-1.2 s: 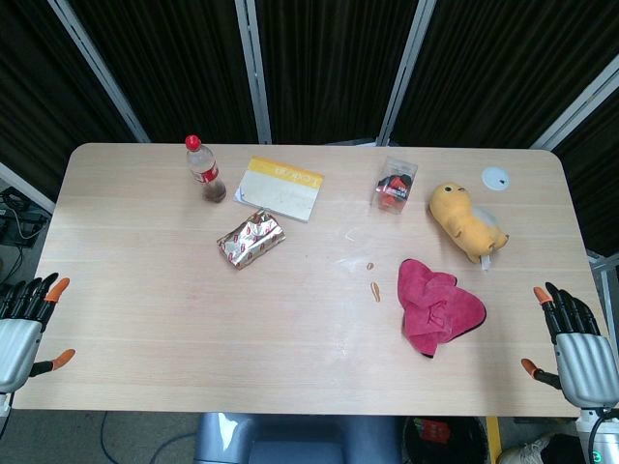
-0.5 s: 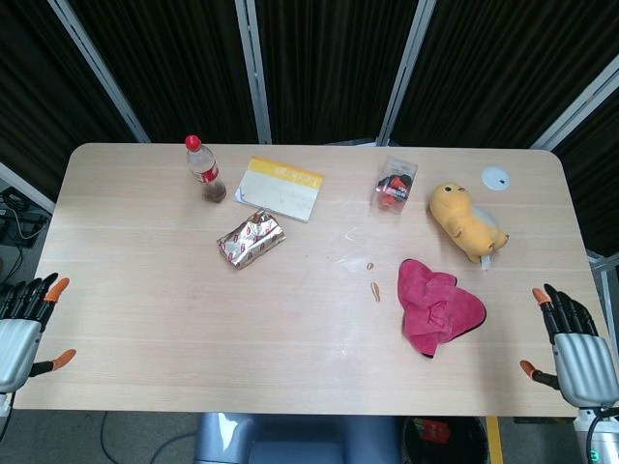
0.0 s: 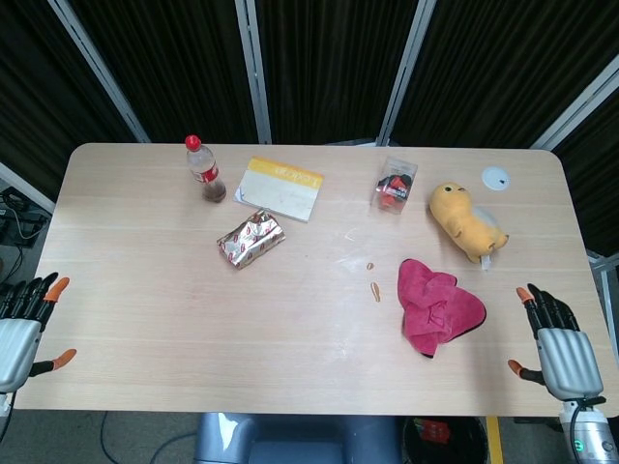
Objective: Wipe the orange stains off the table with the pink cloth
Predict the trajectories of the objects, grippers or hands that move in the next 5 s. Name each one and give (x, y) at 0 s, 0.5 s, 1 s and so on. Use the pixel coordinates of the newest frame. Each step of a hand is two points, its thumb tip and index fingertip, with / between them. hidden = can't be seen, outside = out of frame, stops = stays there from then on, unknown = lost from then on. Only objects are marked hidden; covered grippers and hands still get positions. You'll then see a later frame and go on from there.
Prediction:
pink cloth: (436, 306) (436, 306) (436, 306) (436, 306) (428, 304) (410, 295) (384, 289) (364, 290) (361, 285) (387, 267) (406, 264)
right robot hand: (510, 362)/(517, 289) (472, 351)/(474, 284) (451, 341)/(451, 280) (445, 334)/(445, 281) (435, 318)/(438, 292) (418, 305)/(420, 286) (386, 299)/(388, 282) (367, 299)/(369, 282) (368, 292)/(370, 274) (402, 273)/(405, 254) (421, 274)/(425, 257)

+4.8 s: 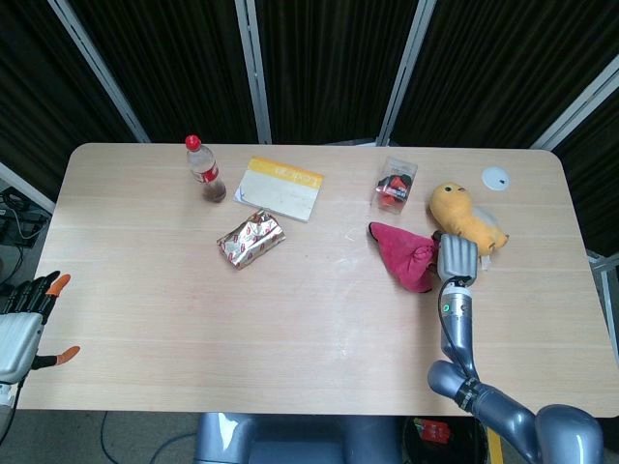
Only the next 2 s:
pink cloth: (411, 255) (398, 276) (390, 298) (427, 296) (432, 302)
right robot hand: (432, 263)/(436, 245) (404, 291)/(409, 276) (401, 315)/(403, 296) (438, 304)/(442, 285) (451, 310)/(453, 280)

